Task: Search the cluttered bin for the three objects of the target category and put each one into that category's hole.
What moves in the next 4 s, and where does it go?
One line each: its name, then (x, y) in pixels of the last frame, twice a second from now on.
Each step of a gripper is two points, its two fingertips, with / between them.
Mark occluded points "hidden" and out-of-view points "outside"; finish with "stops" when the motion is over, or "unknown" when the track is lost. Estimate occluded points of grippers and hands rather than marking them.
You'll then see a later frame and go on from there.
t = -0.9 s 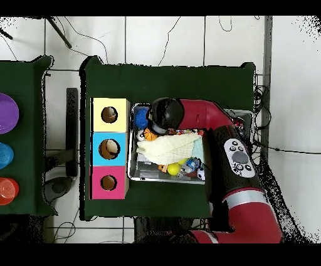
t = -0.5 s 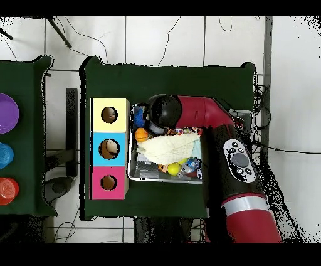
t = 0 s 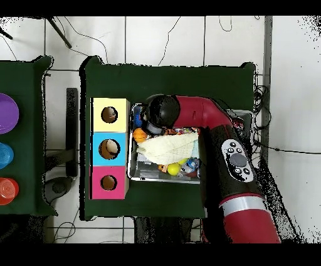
white, pink and black plush toy: hidden (153, 128) (145, 131) (135, 133) (130, 134) (125, 134) (118, 133) (115, 128) (115, 126)
gripper: (156, 120)/(156, 120) (150, 122)/(150, 122) (139, 125)/(139, 125) (128, 126)/(128, 126) (127, 127)/(127, 127) (124, 128)/(124, 128) (115, 129)/(115, 129) (113, 123)/(113, 123) (117, 114)/(117, 114)

